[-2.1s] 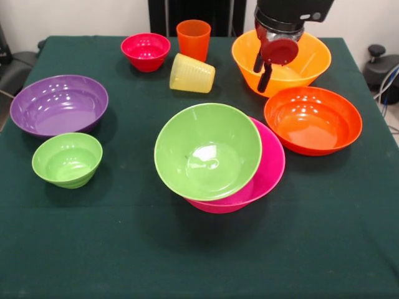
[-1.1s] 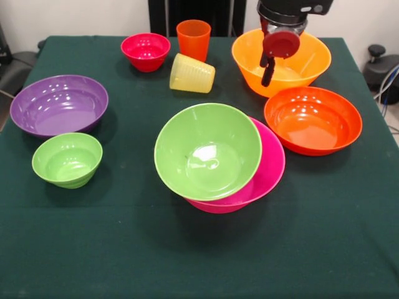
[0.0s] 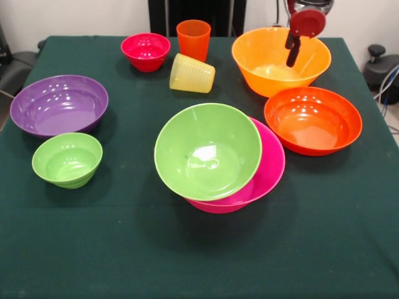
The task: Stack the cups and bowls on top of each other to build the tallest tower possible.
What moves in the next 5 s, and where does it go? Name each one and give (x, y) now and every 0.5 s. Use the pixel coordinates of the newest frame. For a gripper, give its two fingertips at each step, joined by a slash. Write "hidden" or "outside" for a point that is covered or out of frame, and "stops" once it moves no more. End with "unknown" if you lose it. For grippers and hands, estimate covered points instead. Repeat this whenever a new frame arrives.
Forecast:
robot gripper: (289, 66)/(288, 48) (283, 68)/(282, 52) (245, 61)/(246, 45) (244, 60)/(247, 44) (249, 72)/(253, 55) (250, 84)/(254, 65) (246, 90)/(251, 72) (251, 90)/(256, 72) (264, 88)/(265, 74) (264, 88)/(266, 74) (259, 88)/(260, 74)

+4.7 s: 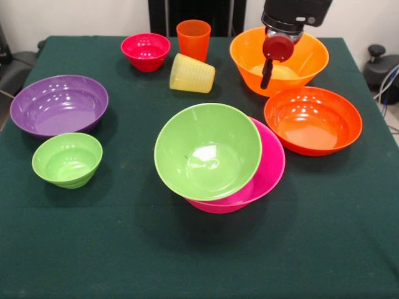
large light-orange bowl: (279, 61) (279, 61) (279, 61) (277, 59) (275, 57) (272, 54) (274, 36) (257, 26) (214, 27) (181, 33) (165, 40)
robot gripper: (263, 88)/(264, 74) (256, 88)/(257, 74) (251, 89)/(253, 75) (251, 86)/(253, 77) (252, 84)/(253, 78) (250, 77)/(251, 72) (258, 45)/(259, 40) (242, 26)/(243, 22) (194, 26)/(195, 21) (158, 33)/(159, 28) (141, 41)/(143, 36)

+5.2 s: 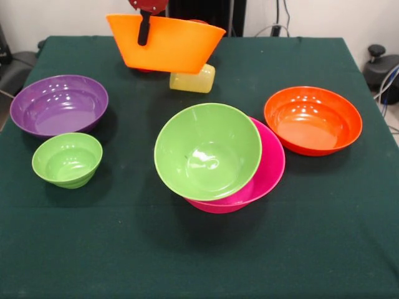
large light-orange bowl: (166, 44) (151, 53) (137, 59) (132, 62) (132, 73) (140, 83) (144, 87) (153, 82) (160, 47) (160, 52) (153, 70)
robot gripper: (142, 45)/(143, 40) (130, 55)/(132, 50) (117, 62)/(118, 56) (110, 65)/(112, 60) (117, 77)/(118, 71) (132, 90)/(132, 83) (141, 95)/(141, 89) (150, 91)/(150, 85) (160, 57)/(158, 52) (153, 61)/(152, 55) (148, 80)/(147, 74)

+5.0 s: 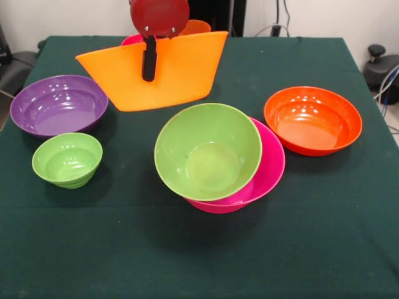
large light-orange bowl: (153, 70) (149, 94) (154, 102) (172, 103) (195, 104) (207, 101) (205, 94) (207, 90) (209, 88) (211, 85) (207, 92)
large green bowl: (208, 151) (208, 152) (202, 150) (198, 144) (204, 135) (217, 129) (215, 127) stops
robot gripper: (148, 80)/(147, 74) (147, 107)/(145, 100) (159, 118)/(157, 110) (191, 119)/(189, 112) (230, 121)/(227, 113) (238, 120)/(235, 112) (231, 112)/(228, 104) (229, 104)/(226, 97) (226, 102)/(223, 95) (227, 100)/(224, 92) (229, 101)/(222, 89)

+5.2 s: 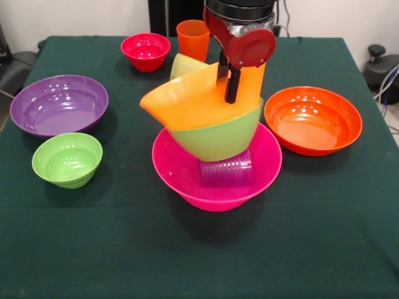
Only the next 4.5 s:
large light-orange bowl: (204, 97) (195, 105) stops
large green bowl: (214, 125) (205, 133) stops
robot gripper: (230, 102)/(221, 87) (232, 107)/(218, 84) (229, 99)/(214, 77) (218, 82)/(205, 62) (184, 67)/(176, 47) (135, 63)/(131, 44) (138, 66)/(132, 47) (143, 69)/(137, 50) (145, 66)/(139, 48) (136, 58)/(132, 40)

